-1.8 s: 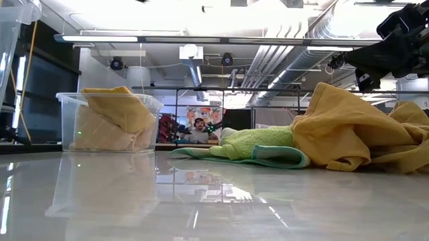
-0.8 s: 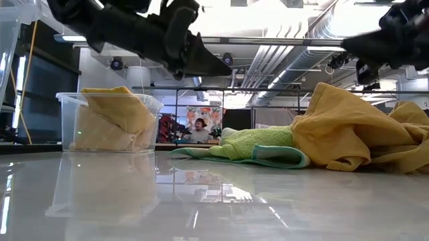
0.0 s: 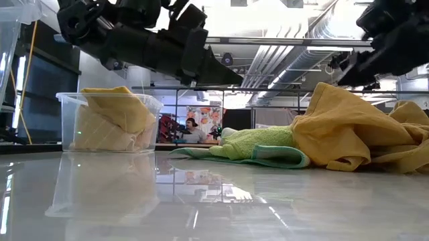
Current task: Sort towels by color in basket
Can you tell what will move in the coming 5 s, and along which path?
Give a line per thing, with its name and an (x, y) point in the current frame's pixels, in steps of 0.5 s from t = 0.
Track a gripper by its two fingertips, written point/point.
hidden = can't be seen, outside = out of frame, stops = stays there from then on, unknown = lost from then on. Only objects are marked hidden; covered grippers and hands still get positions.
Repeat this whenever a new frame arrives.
mustard yellow towel: (359, 131) (327, 109) (296, 88) (270, 82) (255, 100) (221, 74) (184, 36) (150, 43) (118, 79) (110, 82) (109, 90)
robot's left gripper: (241, 79)/(241, 79) (243, 74)/(243, 74) (258, 19)/(258, 19) outside (249, 66)/(254, 71) (251, 79)/(253, 80) (213, 18)/(214, 18) (142, 23)/(143, 23) (123, 74)/(127, 75) (111, 51)/(121, 49) (113, 95)/(119, 95)
robot's right gripper: (358, 79)/(339, 87) (374, 156)/(368, 154) (319, 88)/(320, 88) (262, 54)/(262, 54) (247, 58)/(247, 59) (254, 22)/(250, 29) (297, 2)/(293, 10) (295, 26)/(291, 33) stops

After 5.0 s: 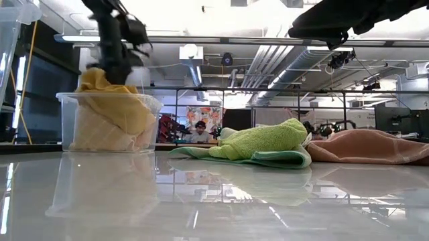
mustard yellow towel: (109, 90) (114, 103) stops
lime green towel: (260, 141) (260, 141) (260, 141) (260, 141) (260, 141) (260, 141) (260, 141) (260, 141) (256, 135) (240, 113) (230, 100)
robot's left gripper: (113, 95)/(119, 95) (124, 114)/(128, 113) (125, 76)/(129, 77) (120, 104)/(124, 105) (116, 111)/(119, 111) (132, 78)/(135, 77) (197, 12)/(199, 8) (217, 65)/(220, 63) (217, 77)/(220, 78) (231, 42)/(233, 44) (235, 70)/(235, 82)
robot's right gripper: (295, 26)/(291, 33) (296, 30)/(293, 37) (297, 32)/(293, 39) (297, 32)/(293, 39) (297, 32)/(293, 39) (297, 35)/(293, 41) (298, 52)/(292, 56) (269, 115)/(266, 110) (270, 149)/(269, 148) (241, 79)/(241, 80) (241, 75)/(241, 75)

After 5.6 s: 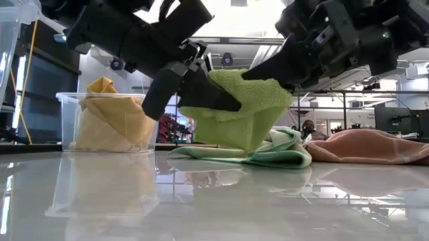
lime green towel: (237, 108) (228, 9) hidden hidden hidden hidden hidden hidden hidden hidden hidden
robot's left gripper: (239, 100)/(239, 104) outside outside outside outside outside outside outside outside (184, 33)/(188, 30) (209, 33)/(213, 29)
robot's right gripper: (244, 81)/(244, 83) (277, 59)/(275, 64) (279, 75)/(276, 78) (270, 71)/(267, 74) (267, 64)/(265, 67) (268, 64)/(265, 68) (268, 65)/(265, 68) (268, 66)/(265, 69) (265, 90)/(267, 90) (328, 138)/(332, 134) (342, 160)/(344, 159)

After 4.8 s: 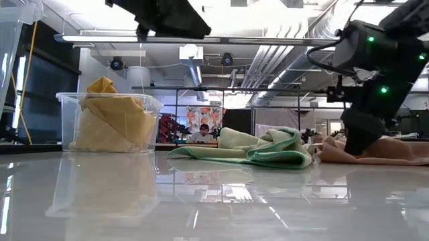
salmon pink towel: (374, 151) (365, 125) (363, 88) (372, 118) (369, 135) (355, 142) (335, 128) (314, 108) (307, 117) (316, 136) (318, 137)
pale green towel with teal trim: (247, 150) (247, 149) (245, 149) (245, 149) (245, 149) (245, 149) (241, 149) (237, 148) (233, 152) stops
robot's left gripper: (204, 34)/(209, 31) outside outside outside outside outside outside outside (268, 12)/(276, 15) (261, 20)/(272, 21) (260, 23)/(272, 24)
robot's right gripper: (346, 158)/(350, 155) (326, 113)/(325, 113) (326, 30)/(325, 31) (331, 80)/(331, 80) (367, 99)/(367, 99) (369, 157)/(370, 159) (320, 104)/(320, 105) (300, 27)/(299, 28) (308, 66)/(308, 67) (330, 119)/(327, 121) (335, 152)/(325, 147)

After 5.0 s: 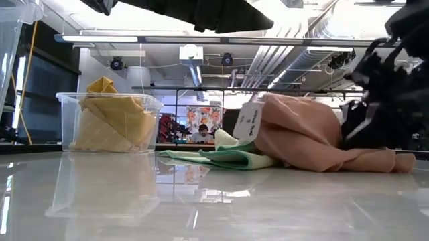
mustard yellow towel: (113, 101) (113, 101) (113, 101) (113, 101) (113, 101) (113, 101) (113, 101) (113, 101) (113, 105) (113, 110) (113, 114)
salmon pink towel: (318, 137) (306, 130) (299, 117) (292, 98) (273, 82) (254, 65) (212, 32) (159, 25) (135, 53) (126, 76) (115, 90)
robot's left gripper: (260, 23)/(272, 24) (261, 17)/(270, 23) (271, 5)/(276, 16) (289, 55)/(295, 79) (296, 82)/(303, 90) (269, 62)/(269, 63) outside outside (141, 5)/(142, 6) (123, 66)/(124, 66) (115, 93)/(117, 94)
robot's right gripper: (335, 152)/(325, 147) (325, 160)/(323, 160) (296, 72)/(295, 74) (300, 62)/(298, 65) (305, 62)/(302, 65) (306, 59)/(300, 69) (306, 88)/(304, 95) (297, 109)/(295, 115) (294, 112)/(292, 119) (291, 103)/(290, 111) (289, 100)/(288, 109)

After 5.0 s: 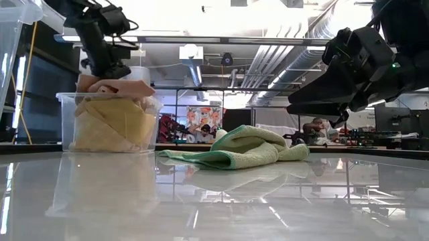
salmon pink towel: (115, 90) (115, 90) (117, 92) (118, 94) (118, 94) (118, 95) (115, 100) (115, 98) (115, 99) stops
robot's left gripper: (115, 92)/(116, 93) (111, 68)/(121, 69) (123, 99)/(127, 99) (131, 99)/(133, 99) (131, 69)/(132, 68) (134, 87)/(134, 87) (128, 105)/(128, 105) (138, 90)/(138, 90) (112, 95)/(112, 95) (113, 89)/(113, 89) (127, 95)/(127, 95)

